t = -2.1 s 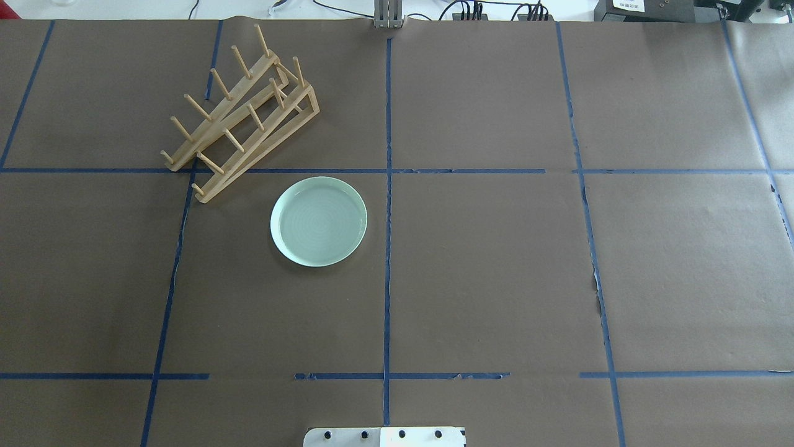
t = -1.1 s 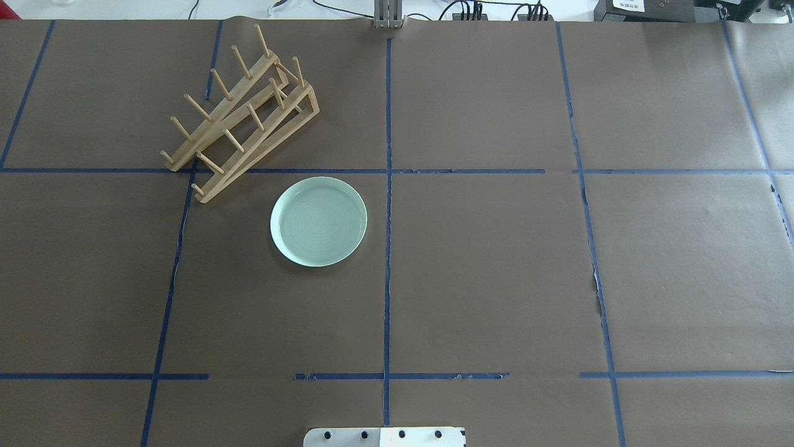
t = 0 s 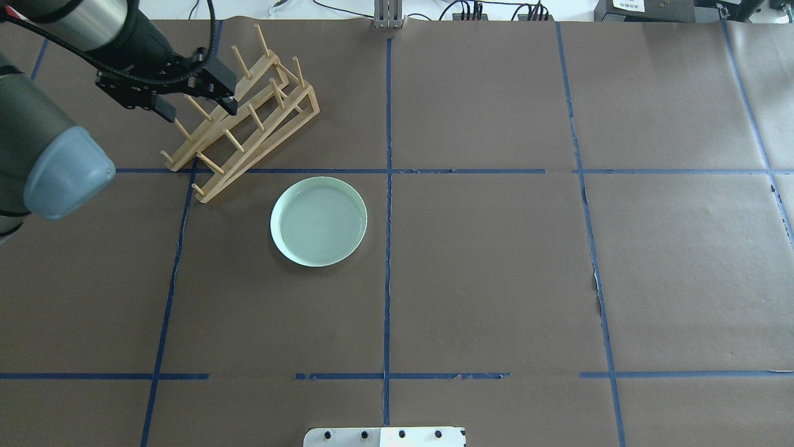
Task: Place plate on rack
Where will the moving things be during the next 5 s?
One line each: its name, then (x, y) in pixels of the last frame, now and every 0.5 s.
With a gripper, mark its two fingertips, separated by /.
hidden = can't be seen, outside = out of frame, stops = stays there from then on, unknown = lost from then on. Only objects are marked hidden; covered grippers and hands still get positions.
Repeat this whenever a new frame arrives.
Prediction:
robot's left gripper: (171, 114)/(228, 109) (241, 136)/(297, 136) (285, 160)/(340, 167) (323, 198)/(371, 206) (332, 211)/(377, 218) (335, 215)/(376, 221) (345, 218)/(369, 222) (354, 220)/(366, 222) (355, 221)/(367, 222) (353, 223)/(364, 224) (357, 226)/(359, 227)

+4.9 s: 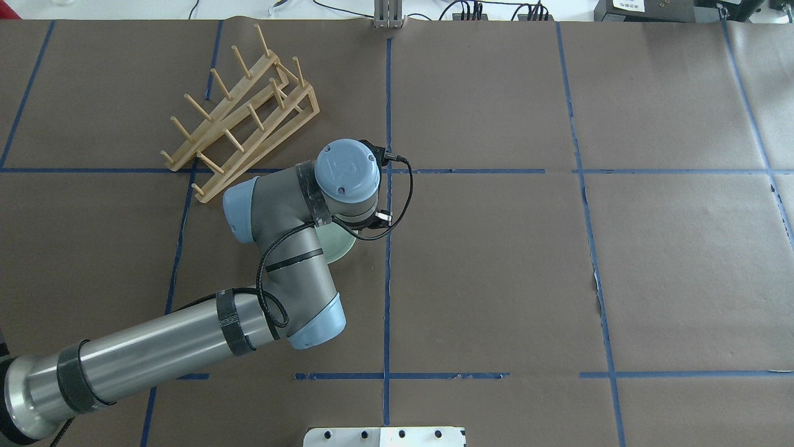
pale green plate: (314, 221) (314, 216) (302, 186) (263, 133) (235, 93) (239, 61) (249, 22) (254, 11) (254, 8) (257, 17) (263, 36)
robot's left gripper: (355, 225)/(360, 226) (364, 223)/(366, 224) (351, 172)/(353, 172) (311, 93)/(312, 92) (267, 42)/(269, 42) outside outside outside outside outside outside

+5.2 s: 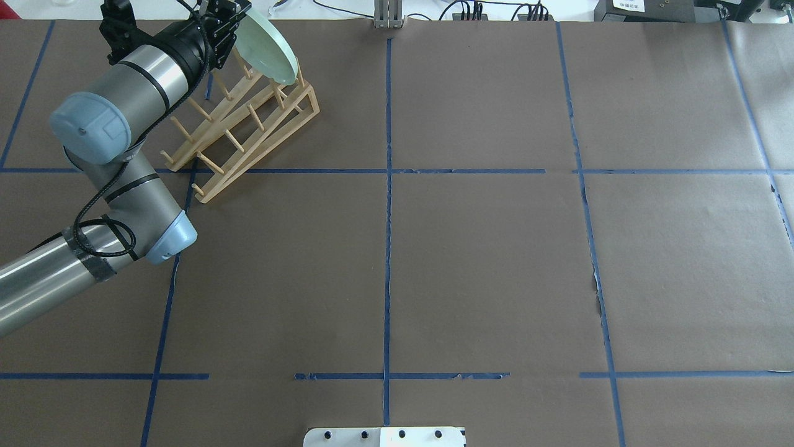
robot's left gripper: (246, 3)/(246, 2) (250, 17)/(250, 15) (247, 35)/(249, 2) (240, 32)/outside (213, 15)/outside outside/(196, 7) (61, 0)/(118, 20) outside/(6, 79) outside outside outside

